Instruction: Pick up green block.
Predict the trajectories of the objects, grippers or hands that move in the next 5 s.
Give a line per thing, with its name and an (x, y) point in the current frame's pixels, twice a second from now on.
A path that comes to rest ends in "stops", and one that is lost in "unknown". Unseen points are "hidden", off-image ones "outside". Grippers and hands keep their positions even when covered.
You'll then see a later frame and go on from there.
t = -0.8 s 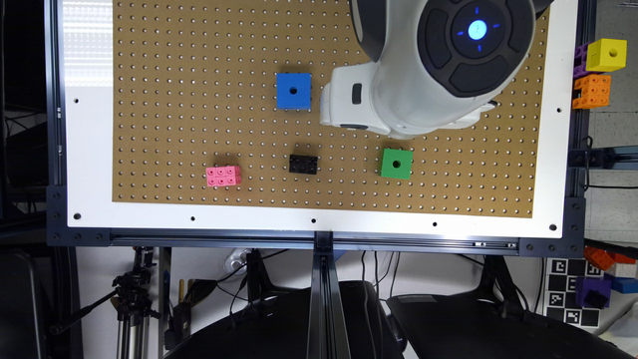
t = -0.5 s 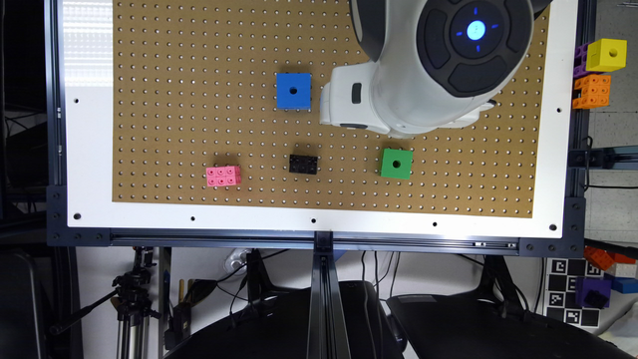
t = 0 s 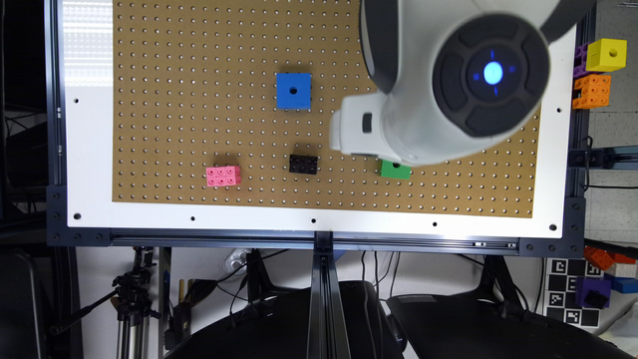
gripper: (387, 146) (395, 159) (397, 162) (399, 160) (395, 160) (396, 168) (396, 169) (395, 169) (398, 170) (403, 170) (406, 169)

